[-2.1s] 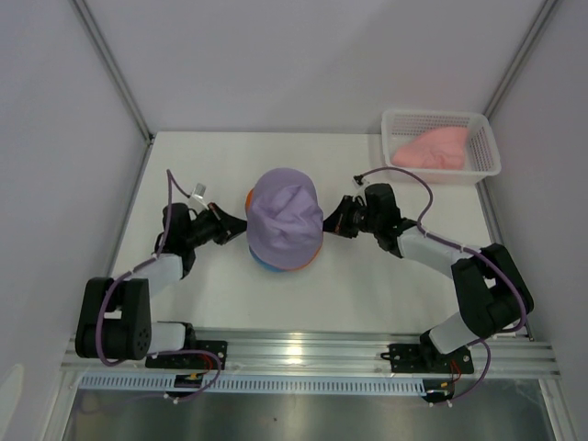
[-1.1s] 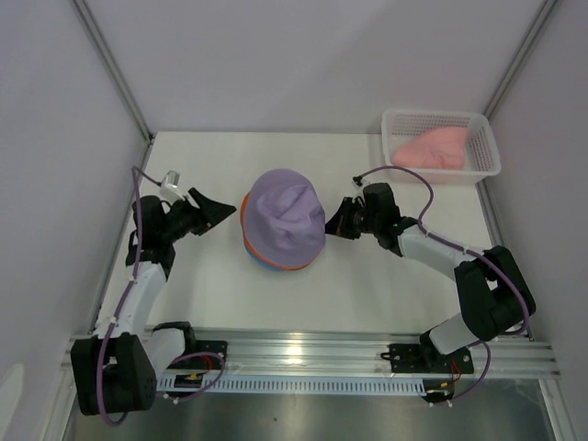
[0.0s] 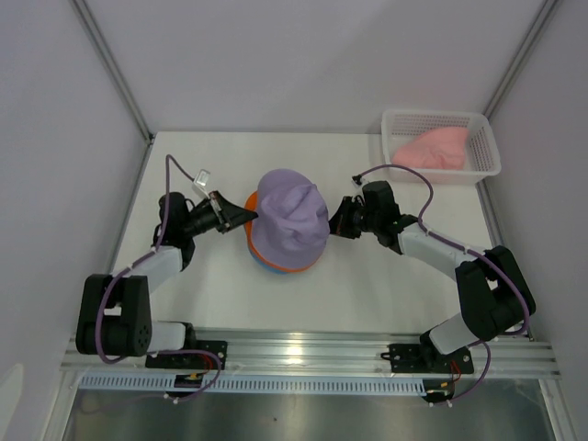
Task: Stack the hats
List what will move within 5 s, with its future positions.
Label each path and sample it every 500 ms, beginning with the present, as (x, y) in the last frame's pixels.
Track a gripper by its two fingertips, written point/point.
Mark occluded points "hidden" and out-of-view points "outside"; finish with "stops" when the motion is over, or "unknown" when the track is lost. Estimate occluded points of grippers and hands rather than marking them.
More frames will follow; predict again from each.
pink bucket hat: (434, 151) (434, 151) (434, 151) (434, 151) (434, 151) (433, 151) (433, 152) (437, 139) (387, 127) (327, 146) (316, 165)
robot's left gripper: (257, 214)/(257, 214) (248, 218)/(248, 218) (249, 225)/(249, 225) (238, 230)/(245, 226) (192, 182)/(222, 175) (188, 177)/(220, 172) (199, 176)/(229, 170) (200, 167)/(230, 163) (250, 140)/(272, 149) (272, 143)/(290, 149) (291, 146)/(299, 147)
robot's right gripper: (322, 230)/(322, 230) (323, 227)/(323, 227) (321, 226)/(321, 226) (319, 230)/(334, 234) (406, 128)/(434, 140) (434, 142)/(458, 153) (438, 160)/(449, 164) (449, 133)/(449, 133) (390, 91)/(390, 91) (344, 126)/(344, 126) (326, 149)/(326, 149)

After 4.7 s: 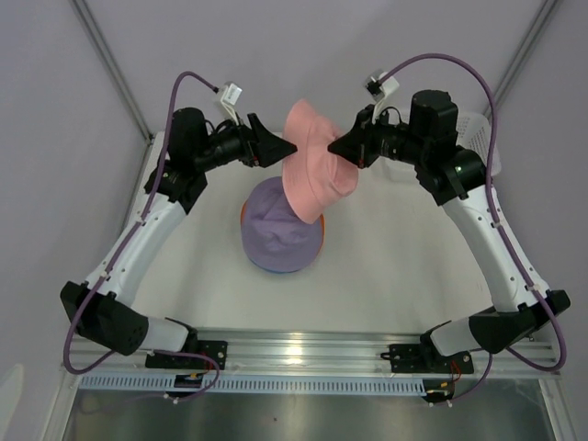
pink bucket hat: (316, 163) (315, 167) (301, 181) (288, 206) (278, 207) (278, 213) (278, 217) (279, 216) (280, 216) (281, 217) (284, 223)
robot's left gripper: (280, 144)/(296, 146) (298, 150)/(298, 150) (263, 180)/(263, 180) (252, 221)/(252, 221) (239, 231)/(239, 231) (240, 237)/(240, 237) stops
robot's right gripper: (331, 145)/(331, 145) (322, 151)/(322, 151) (310, 162)/(313, 160) (285, 190)/(293, 184) (308, 174)/(334, 167) (315, 214)/(335, 224) (306, 211)/(317, 223) (341, 191)/(354, 203) (315, 203)/(324, 210) (314, 206)/(314, 206) (329, 221)/(329, 221)

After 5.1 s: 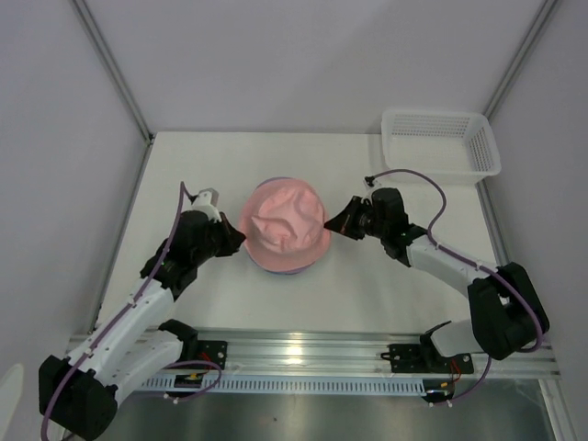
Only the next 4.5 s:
robot's left gripper: (243, 236)/(243, 236) (252, 235)/(252, 235) (234, 241)/(249, 239) (224, 191)/(238, 190) (244, 193)/(258, 192) (252, 197)/(260, 195) (255, 199)/(255, 199) (250, 208)/(250, 208) (231, 213)/(251, 206) (171, 161)/(205, 156)
robot's right gripper: (327, 225)/(327, 225) (320, 221)/(320, 221) (322, 220)/(322, 220) (325, 221)/(326, 221) (322, 222)/(324, 222) (322, 221)/(323, 221) (322, 222)/(323, 222) (319, 221)/(319, 221) (315, 212)/(340, 215) (379, 148)/(410, 154)

